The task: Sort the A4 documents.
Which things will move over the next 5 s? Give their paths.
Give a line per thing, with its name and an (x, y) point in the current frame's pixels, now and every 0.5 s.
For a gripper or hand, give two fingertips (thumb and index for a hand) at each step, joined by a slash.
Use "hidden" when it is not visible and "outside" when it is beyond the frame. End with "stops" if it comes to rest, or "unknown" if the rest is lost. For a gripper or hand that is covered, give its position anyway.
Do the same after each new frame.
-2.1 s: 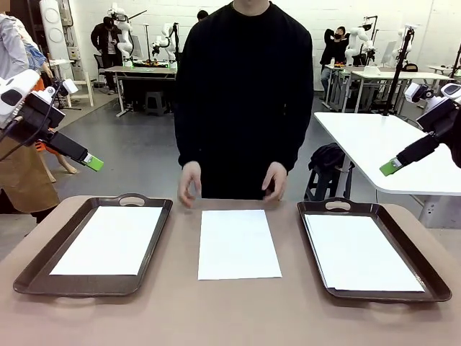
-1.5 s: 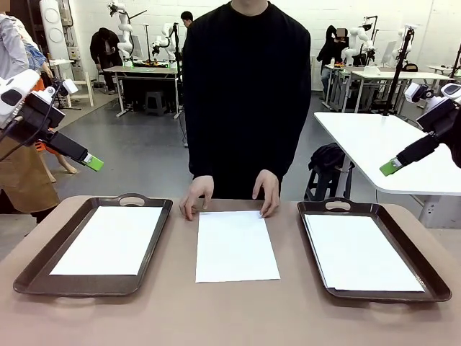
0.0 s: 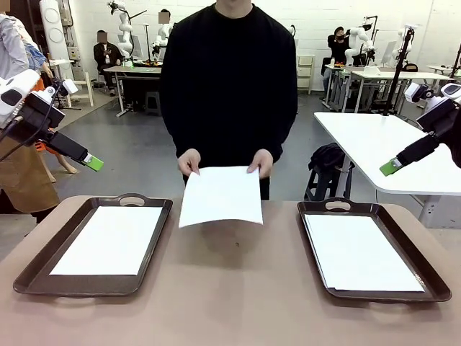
white A4 sheet: (222, 192) (220, 179) (221, 182) (226, 181) (225, 180) (216, 186) (216, 184) (221, 176) (225, 170) stops
hand on the left: (199, 174)/(192, 177) (197, 166)/(191, 171) (199, 166)/(193, 170) (202, 167)/(196, 171) (197, 168)/(191, 171) (188, 170)/(182, 172) (190, 167)/(183, 169) (196, 160)/(189, 162) (201, 155)/(193, 157) stops
hand on the right: (249, 172)/(256, 177) (248, 169)/(256, 172) (250, 167)/(257, 170) (254, 165)/(261, 169) (256, 163)/(261, 175) (319, 190)/(339, 200) (331, 195)/(356, 205) stops
robot's right gripper: (389, 171)/(383, 172) (389, 171)/(383, 172) (389, 171)/(383, 172) (389, 171)/(383, 172) (389, 171)/(383, 172) (389, 171)/(383, 172) (389, 171)/(383, 172) (389, 171)/(383, 172) (366, 187)/(361, 179) (329, 199)/(323, 176) (293, 185)/(290, 160)

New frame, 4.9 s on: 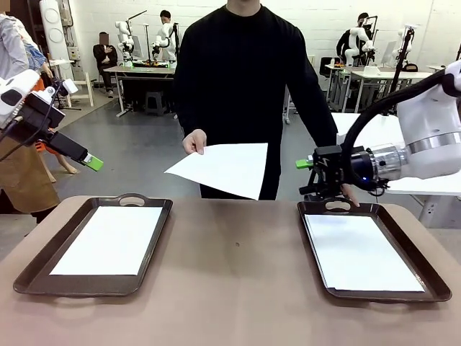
white A4 sheet: (225, 167) (227, 167) (229, 168) (230, 168) (231, 170) (229, 170) (227, 171) (233, 175) (239, 178) stops
hand on the left: (201, 154)/(194, 155) (202, 154)/(195, 155) (203, 155)/(196, 156) (204, 156)/(197, 157) (205, 156)/(197, 158) (204, 156)/(197, 158) (203, 159)/(196, 161) (199, 172)/(193, 175) (194, 185)/(190, 189) (195, 194)/(191, 197) (200, 194)/(195, 197)
robot's right gripper: (298, 190)/(295, 164) (273, 183)/(272, 155) (259, 186)/(258, 158) (251, 183)/(251, 156) (249, 177)/(249, 161) (247, 170)/(247, 165) stops

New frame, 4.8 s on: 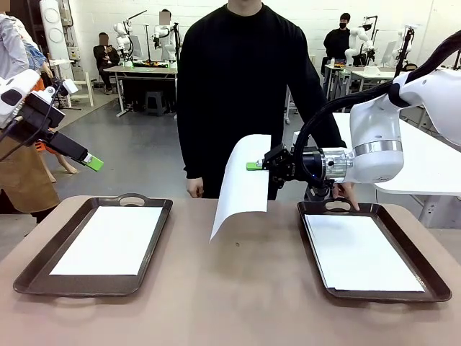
white A4 sheet: (238, 178) (245, 178) (287, 191) (324, 212) (346, 227) (352, 237) (356, 244) (357, 249) stops
hand on the right: (335, 198)/(358, 210) (334, 198)/(357, 209) (334, 197)/(357, 208) (335, 196)/(358, 207) (336, 195)/(359, 206) (336, 194)/(359, 206) (337, 193)/(360, 205) (338, 193)/(361, 204) (327, 191)/(346, 200) (308, 187)/(321, 195) (290, 183)/(295, 190)
robot's right gripper: (246, 168)/(246, 167) (248, 168)/(248, 167) (301, 177)/(301, 177) (330, 198)/(330, 198) (356, 211)/(356, 211) (359, 226)/(358, 226) (369, 234)/(369, 233) (370, 242)/(370, 242) (374, 240)/(369, 238) (381, 241)/(365, 235) (401, 240)/(376, 236)

